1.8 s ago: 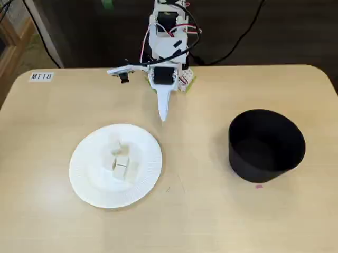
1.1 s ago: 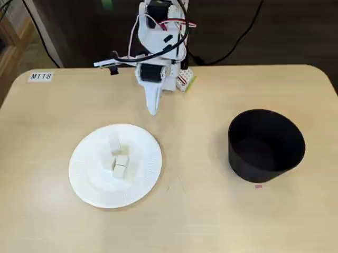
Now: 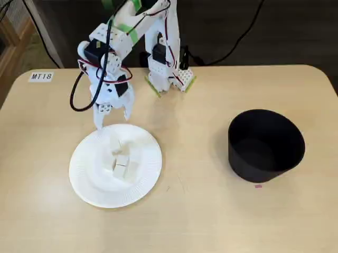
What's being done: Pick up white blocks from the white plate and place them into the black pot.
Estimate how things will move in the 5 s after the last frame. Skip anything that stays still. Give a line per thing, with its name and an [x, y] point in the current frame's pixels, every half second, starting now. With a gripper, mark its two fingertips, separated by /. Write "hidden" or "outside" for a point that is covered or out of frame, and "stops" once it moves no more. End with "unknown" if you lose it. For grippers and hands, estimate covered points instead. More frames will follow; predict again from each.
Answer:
white block 1: [115, 146] [114, 147] [114, 147] [113, 148] [165, 145] [217, 141] [269, 138] [269, 150] [269, 162] stops
white robot gripper: [100, 130]/[127, 120] [102, 137]/[125, 130] [105, 145]/[123, 139] [107, 152]/[121, 149] [164, 149]/[169, 146] [221, 146]/[216, 143] [278, 143]/[264, 140] [205, 136]/[199, 133] [133, 128]/[133, 126] [105, 141]/[116, 130] [100, 153]/[113, 139]

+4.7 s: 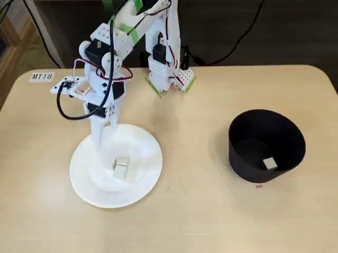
white block 2: [109, 163] [109, 163] [109, 163] [117, 147] [138, 108] [167, 95] [209, 120] [251, 146] [259, 146] stops
white robot gripper: [98, 148]/[114, 133] [101, 157]/[113, 143] [105, 167]/[113, 153] [116, 156]/[120, 144] [137, 114]/[139, 105] [170, 96]/[167, 90] [221, 114]/[207, 109] [271, 131]/[247, 129] [230, 133]/[224, 130] [166, 124]/[169, 123] [139, 126]/[149, 124]

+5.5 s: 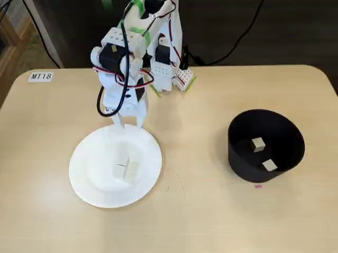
white block 3: [122, 161] [122, 161] [122, 161] [122, 161] [122, 161] [112, 154] [86, 154] [267, 99] [266, 116] [266, 126] [254, 154]
white robot gripper: [121, 132]/[139, 128] [117, 143]/[138, 138] [114, 155]/[136, 150] [113, 163]/[134, 160] [114, 163]/[131, 164] [107, 156]/[121, 161] [75, 161]/[95, 149] [281, 99]/[260, 100] [276, 118]/[260, 116] [274, 131]/[259, 127] [251, 132]/[242, 129]

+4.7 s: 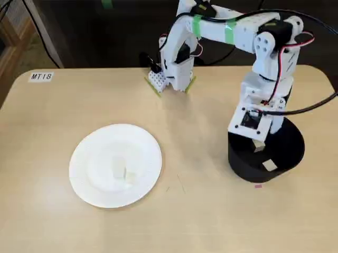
white block 4: [119, 172] [119, 172] [119, 172] [119, 172] [119, 172] [119, 172] [118, 172] [84, 165] [182, 106] [223, 114] [263, 122]
white robot gripper: [275, 132]/[257, 128] [234, 131]/[232, 129] [118, 154]/[128, 142] [123, 166]/[127, 146] [119, 175]/[124, 155] [116, 182]/[121, 163] [116, 179]/[120, 166] [77, 174]/[90, 159] [183, 112]/[181, 104] [228, 119]/[220, 115] [273, 126]/[259, 126]

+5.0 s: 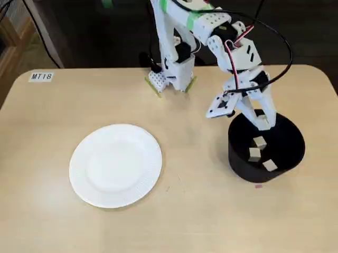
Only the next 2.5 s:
white block 4: [263, 122] [273, 162] stops
white robot gripper: [273, 126]/[259, 126] [270, 130]/[258, 131] [211, 97]/[209, 96] [168, 83]/[168, 81] [168, 117]/[168, 114] [168, 128]/[168, 125]

